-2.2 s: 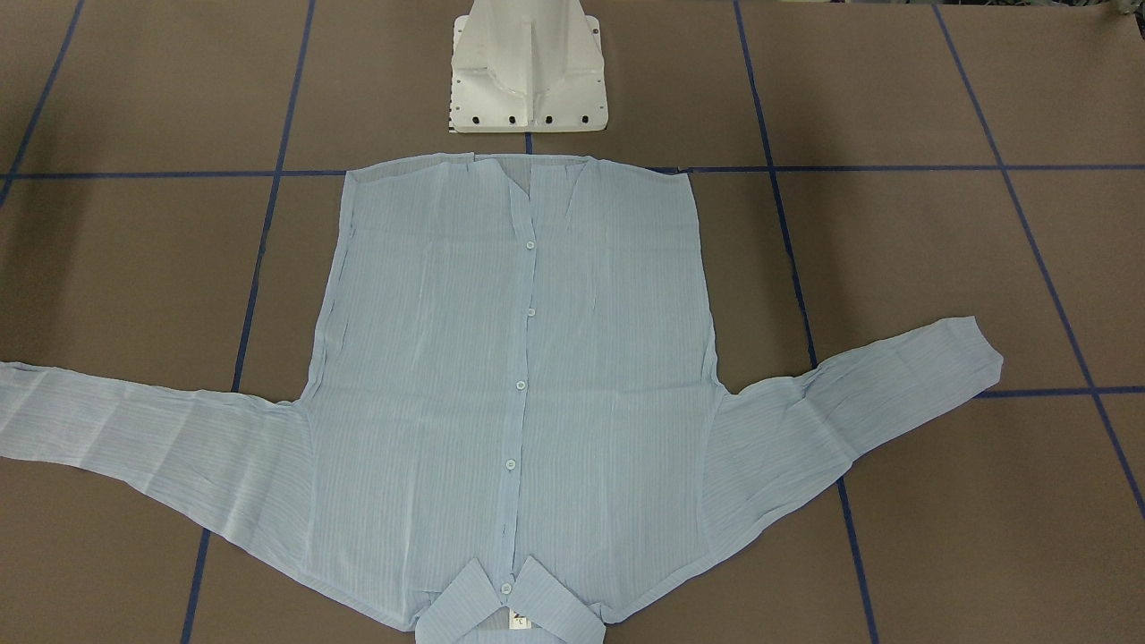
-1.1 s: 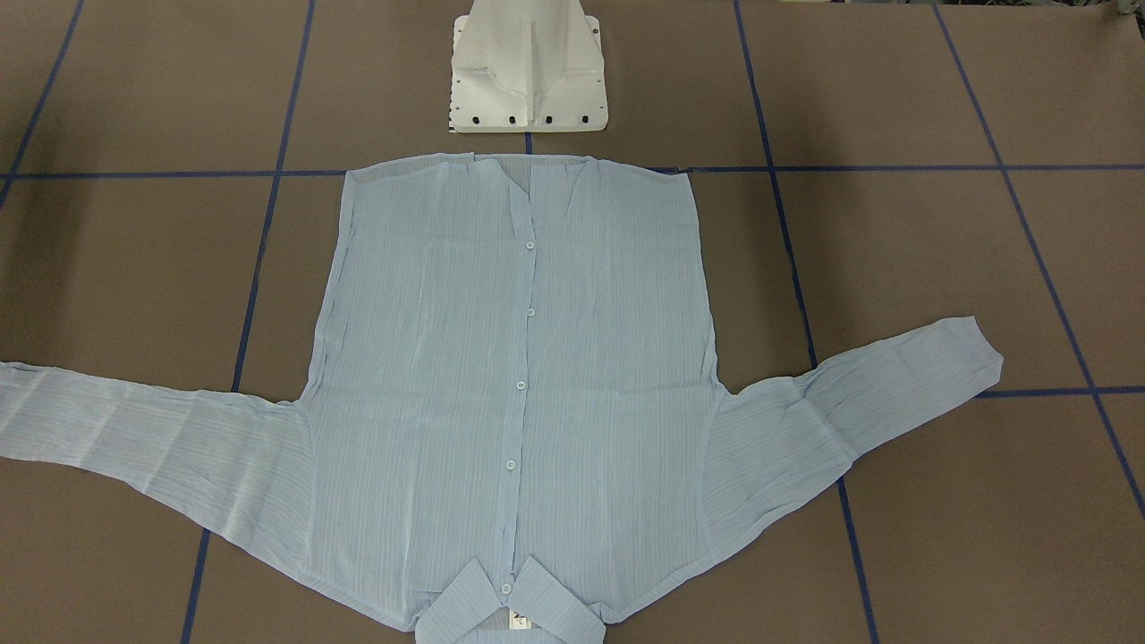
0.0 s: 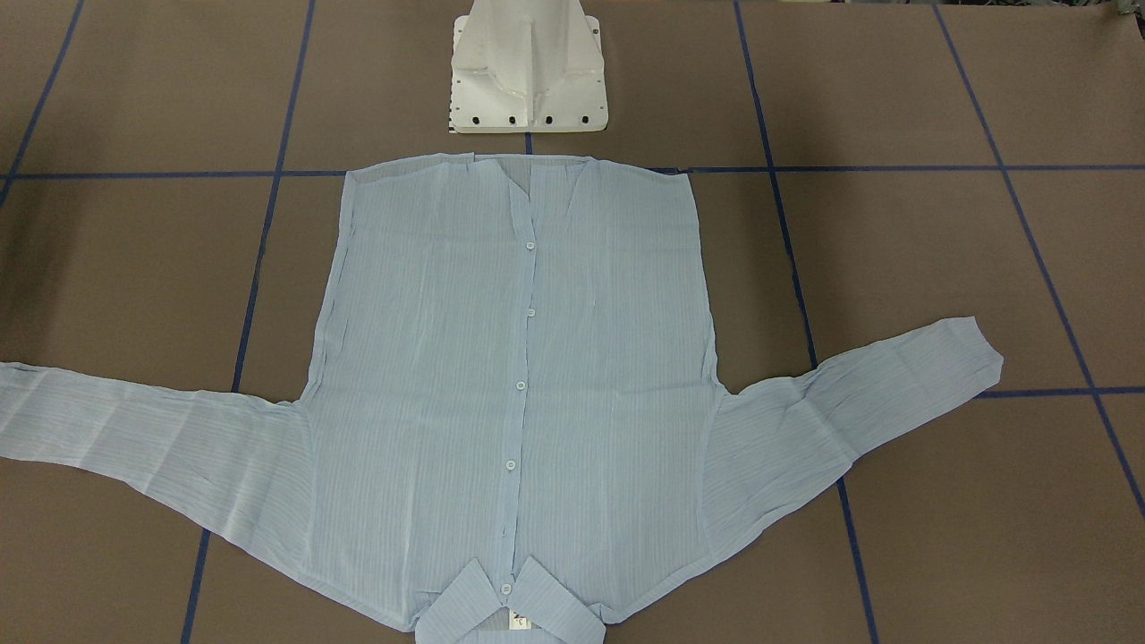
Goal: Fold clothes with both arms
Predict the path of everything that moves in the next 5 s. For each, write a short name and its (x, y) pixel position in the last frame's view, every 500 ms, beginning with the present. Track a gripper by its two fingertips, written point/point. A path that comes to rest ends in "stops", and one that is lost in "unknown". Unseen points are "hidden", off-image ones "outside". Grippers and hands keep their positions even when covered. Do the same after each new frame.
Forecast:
light blue button-up shirt: (512, 402) (512, 402) (512, 402) (512, 402) (512, 402) (512, 402) (514, 402) (522, 401) (532, 400) (545, 398) (553, 397)
robot's right gripper: outside outside outside outside outside outside outside (66, 389)/(66, 389) (288, 389)/(287, 389) (496, 438)/(496, 438) (589, 430)/(589, 430)

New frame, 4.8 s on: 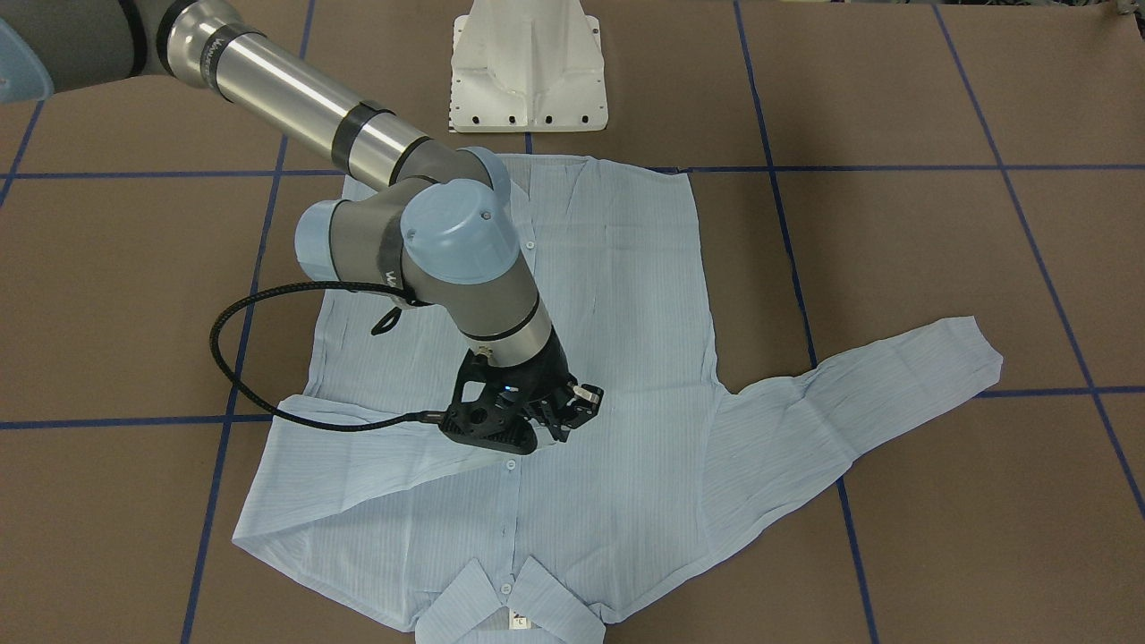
light blue button-up shirt: (553, 397) (554, 397) (554, 397) (555, 397) (555, 397) (555, 397) (555, 397) (555, 397) (554, 397) (544, 397) (530, 396)
robot's left gripper: outside outside outside/(1141, 214) (1134, 308)/(1074, 301) (1059, 357)/(1011, 352) (1018, 358)/(985, 355) (1011, 363)/(979, 361) (1004, 364)/(975, 362) (984, 363)/(978, 362) (904, 376)/(904, 376) (655, 381)/(655, 381)
robot's right gripper: (561, 436)/(561, 436) (612, 424)/(611, 424) (626, 420)/(616, 418) (673, 406)/(612, 394) (548, 372)/(485, 357) (406, 359)/(347, 347) (386, 358)/(328, 345) (382, 357)/(324, 345) (381, 358)/(323, 344) (360, 356)/(301, 343) (261, 373)/(196, 364)

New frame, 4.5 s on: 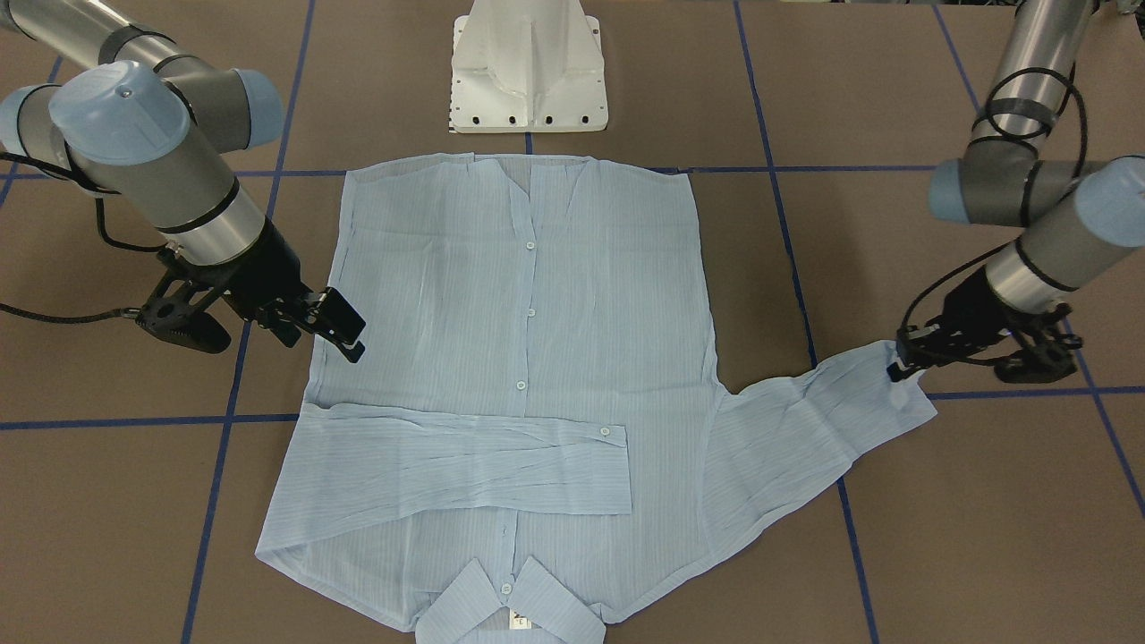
light blue button-up shirt: (544, 397) (529, 396) (515, 395) stops
robot's left gripper: (891, 376)/(891, 377) (644, 381)/(644, 382) (510, 401)/(509, 402) (448, 399)/(448, 399) (438, 390)/(436, 391) (469, 357)/(418, 366) (583, 310)/(529, 309) (670, 335)/(614, 327) (683, 341)/(627, 333) stops
robot's right gripper: (356, 357)/(297, 343) (253, 374)/(188, 365) (133, 374)/(61, 370) (109, 373)/(36, 368) (104, 375)/(31, 370) (129, 351)/(63, 347) (265, 289)/(216, 277) (358, 205)/(309, 190) (373, 181)/(324, 167) (365, 179)/(331, 169) (367, 183)/(338, 175)

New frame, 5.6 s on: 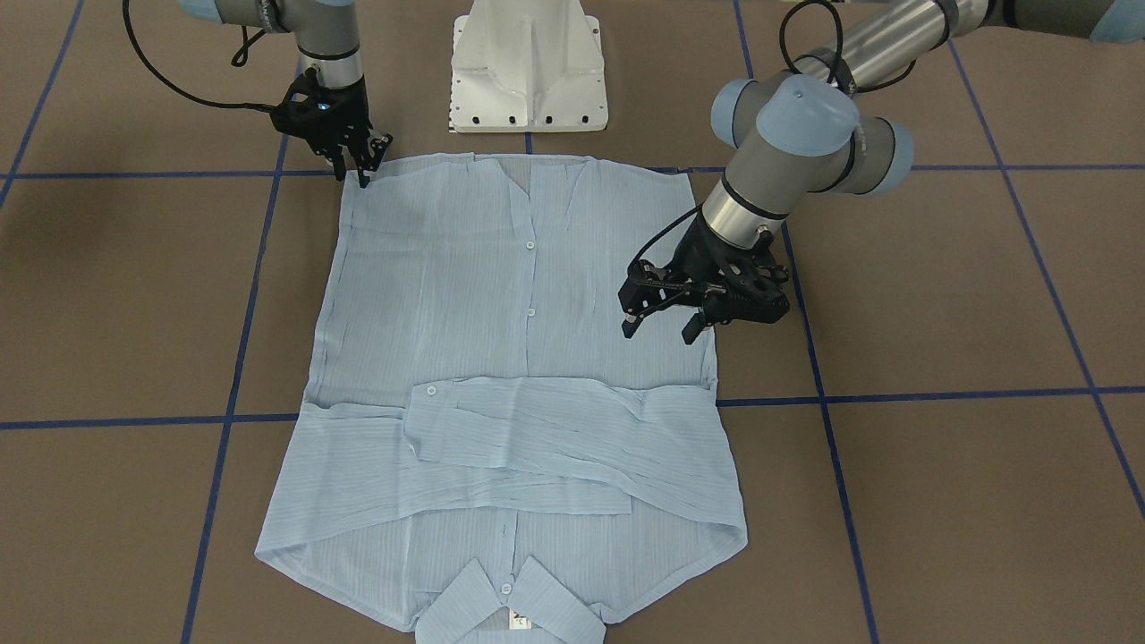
light blue button-up shirt: (513, 394) (513, 394) (513, 394) (513, 394) (513, 394) (513, 394) (513, 394) (513, 394) (512, 385) (509, 372) (507, 358)
robot's left gripper: (683, 341)/(628, 334) (684, 341)/(629, 334) (692, 286)/(642, 285) (703, 187)/(657, 193) (691, 164)/(653, 173) (691, 171)/(659, 180) (692, 178)/(665, 186) (682, 185)/(682, 185) (671, 149)/(670, 149) (656, 90)/(656, 90) (673, 122)/(673, 122)
robot's right gripper: (366, 188)/(343, 181) (360, 185)/(360, 185) (358, 185)/(358, 184) (350, 186)/(349, 185) (349, 183)/(348, 183) (349, 183)/(349, 182) (349, 183)/(349, 183) (349, 182)/(349, 182) (339, 169)/(339, 169) (327, 139)/(326, 139) (337, 159)/(336, 159)

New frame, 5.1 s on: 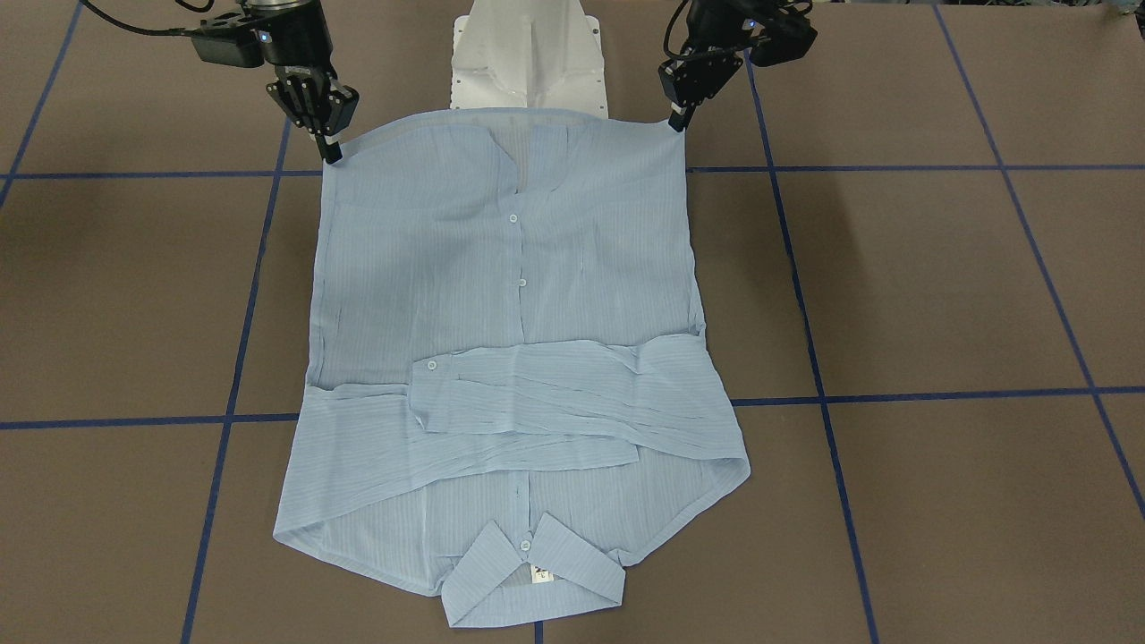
light blue button-up shirt: (506, 356) (507, 385) (508, 414) (508, 441) (508, 444) stops
robot's left gripper: (677, 132)/(677, 132) (707, 168)/(707, 168) (720, 270)/(720, 271) (727, 371)/(727, 371) (725, 435)/(724, 435) (725, 463)/(725, 463) (740, 475)/(739, 475) (753, 486)/(753, 486) (752, 488)/(750, 491) (757, 480)/(739, 494) (759, 475)/(741, 489)
robot's right gripper: (332, 166)/(332, 166) (293, 208)/(293, 207) (292, 293)/(292, 293) (279, 380)/(279, 380) (298, 449)/(298, 448) (294, 482)/(294, 482) (290, 505)/(290, 505) (285, 508)/(284, 508) (293, 509)/(291, 507) (310, 516)/(289, 493) (313, 422)/(279, 397)

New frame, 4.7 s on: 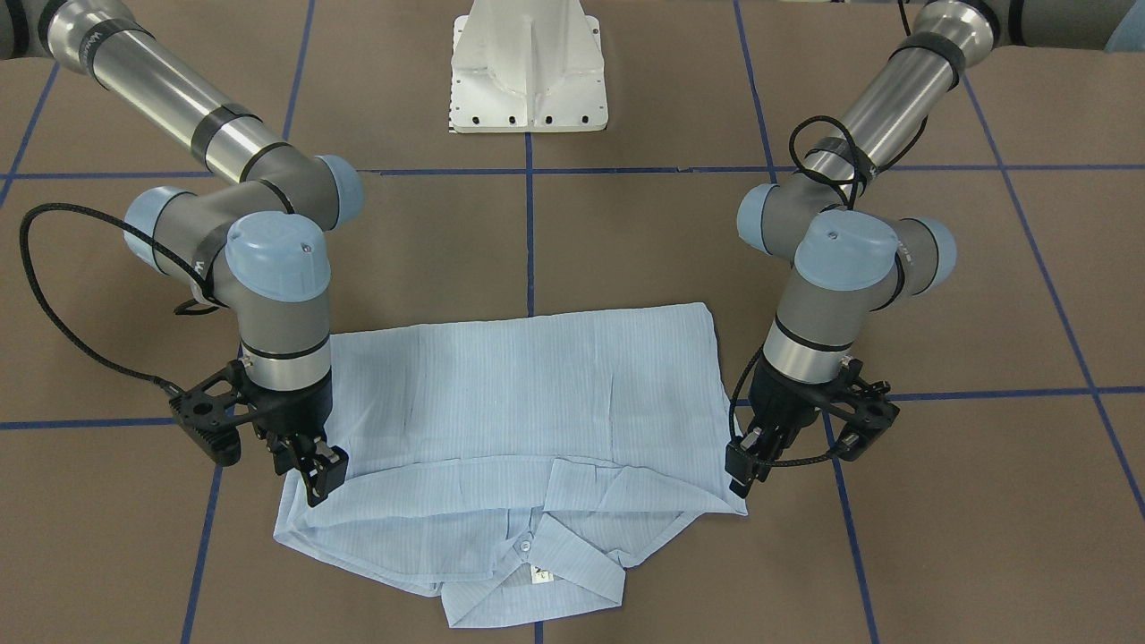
light blue button-up shirt: (510, 451) (510, 451) (510, 451) (500, 436) (481, 409) (462, 378) (443, 307) (426, 245) stops
robot's left gripper: (756, 478)/(738, 493) (760, 472)/(742, 487) (765, 471)/(747, 485) (772, 468)/(754, 483) (773, 467)/(755, 482) (759, 452)/(741, 465) (713, 376)/(693, 385) (653, 273)/(626, 282) (627, 211)/(595, 227) (612, 214)/(581, 232) (609, 226)/(581, 243)
robot's right gripper: (315, 500)/(287, 473) (312, 389)/(278, 366) (326, 359)/(293, 336) (323, 356)/(301, 341) (310, 333)/(309, 333) (321, 195)/(320, 195) (349, 75)/(349, 74) (360, 59)/(337, 45) (362, 151)/(316, 119) (303, 256)/(248, 226) (285, 286)/(229, 255)

